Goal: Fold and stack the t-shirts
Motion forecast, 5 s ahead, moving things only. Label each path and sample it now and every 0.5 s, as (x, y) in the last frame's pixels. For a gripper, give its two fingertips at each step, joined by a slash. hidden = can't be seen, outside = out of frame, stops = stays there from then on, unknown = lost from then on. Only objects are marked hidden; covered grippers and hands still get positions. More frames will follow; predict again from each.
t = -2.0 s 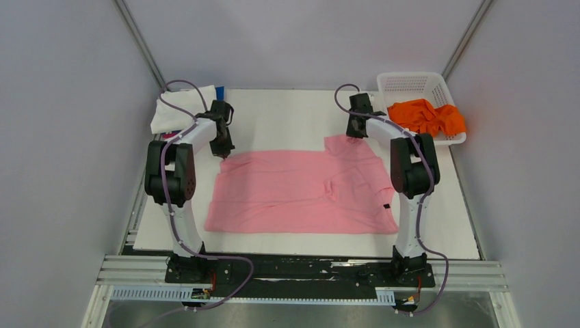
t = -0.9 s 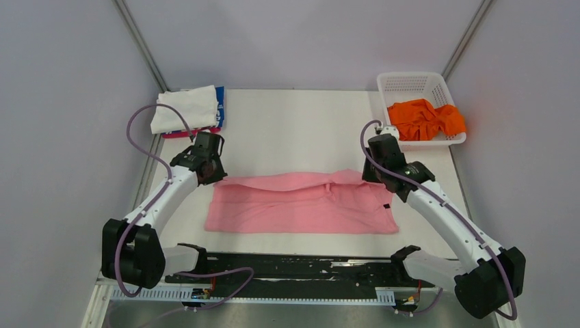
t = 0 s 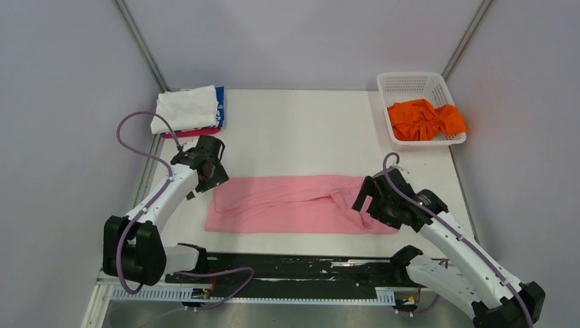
pink t-shirt: (302, 205) (302, 205) (302, 205) (301, 205) (300, 205) (297, 197) (301, 182) stops
robot's left gripper: (195, 194)/(218, 183) (234, 187)/(255, 176) (233, 194)/(254, 184) (231, 193)/(252, 183) (228, 191)/(250, 182) (248, 201)/(270, 196) (285, 218)/(305, 220) (293, 216)/(314, 221) (266, 228)/(288, 234) (269, 235)/(287, 241) (272, 243)/(282, 247)
robot's right gripper: (354, 207)/(380, 219) (334, 187)/(357, 197) (325, 198)/(348, 203) (304, 225)/(323, 219) (325, 201)/(347, 208) (341, 185)/(360, 202) (318, 115)/(334, 124) (310, 101)/(326, 107) (322, 116)/(345, 120) (319, 216)/(342, 221) (317, 247)/(338, 251)

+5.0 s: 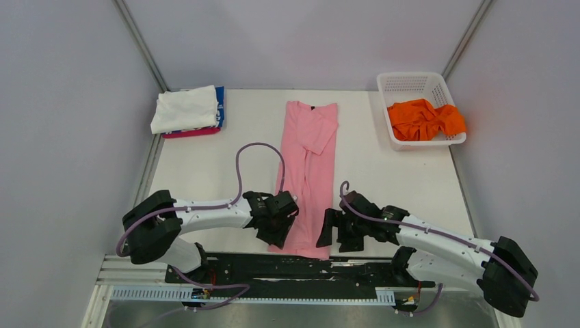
pink t-shirt: (305, 180) (305, 180) (304, 184) (305, 179) (305, 163) (305, 158) stops
robot's left gripper: (272, 243)/(283, 247) (275, 244)/(275, 244) (266, 249)/(266, 249) (275, 236)/(275, 236) (277, 185)/(277, 185) (274, 166)/(274, 166) (276, 152)/(283, 151) (258, 133)/(278, 126) (258, 186)/(279, 182) (265, 193)/(276, 190) (272, 191)/(272, 191)
robot's right gripper: (317, 246)/(338, 250) (319, 255)/(329, 257) (320, 262)/(320, 262) (319, 240)/(319, 240) (320, 190)/(320, 191) (326, 172)/(326, 172) (325, 156)/(327, 157) (331, 137)/(345, 154) (318, 185)/(336, 194) (318, 196)/(328, 201) (321, 201)/(321, 201)

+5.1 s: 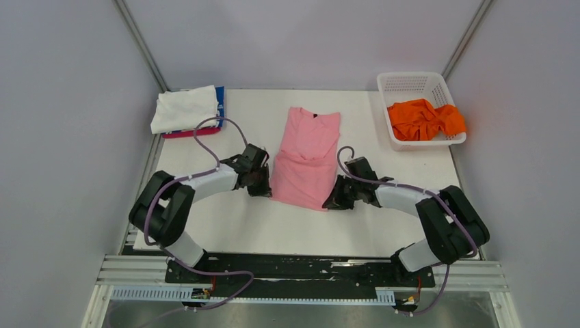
pink t-shirt: (307, 159) (301, 189) (301, 180) (301, 175) (301, 169) (298, 166) stops
robot's left gripper: (271, 196)/(271, 196) (267, 222)/(267, 222) (266, 181)/(266, 181) (267, 148)/(267, 148) (270, 140)/(270, 140) (258, 135)/(279, 130) (269, 132)/(289, 126) (276, 138)/(294, 132) (269, 142)/(288, 136) (250, 151)/(272, 145) (263, 172)/(280, 167)
robot's right gripper: (323, 206)/(323, 206) (327, 229)/(328, 229) (336, 187)/(336, 188) (334, 157)/(334, 158) (333, 148)/(333, 148) (333, 132)/(342, 143) (314, 128)/(325, 139) (310, 126)/(320, 141) (314, 123)/(327, 137) (332, 142)/(350, 153) (348, 160)/(370, 171)

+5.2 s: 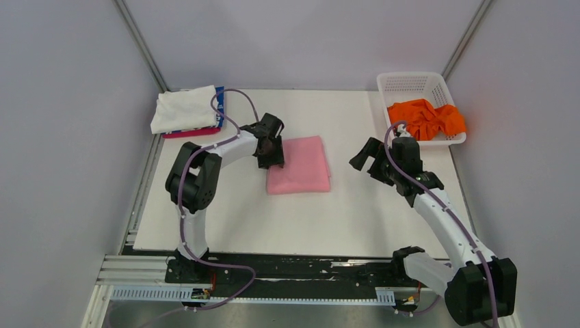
pink t-shirt: (297, 166) (289, 155) (253, 130) (227, 111) (212, 99) (202, 97) (191, 104) stops
robot's left gripper: (272, 169)/(283, 166) (270, 148)/(270, 148) (234, 116)/(234, 116) (218, 94)/(218, 94) (210, 75)/(210, 75) (196, 73)/(196, 73) (178, 90)/(178, 90) (156, 91)/(178, 97) (157, 96)/(181, 97) (211, 127)/(236, 122) (217, 173)/(241, 168)
robot's right gripper: (351, 161)/(373, 172) (358, 160)/(381, 170) (363, 161)/(388, 171) (362, 165)/(387, 175) (362, 165)/(387, 174) (362, 165)/(387, 175) (362, 167)/(386, 176) (362, 166)/(387, 175) (364, 163)/(388, 174) (367, 163)/(390, 176) (363, 165)/(385, 176)

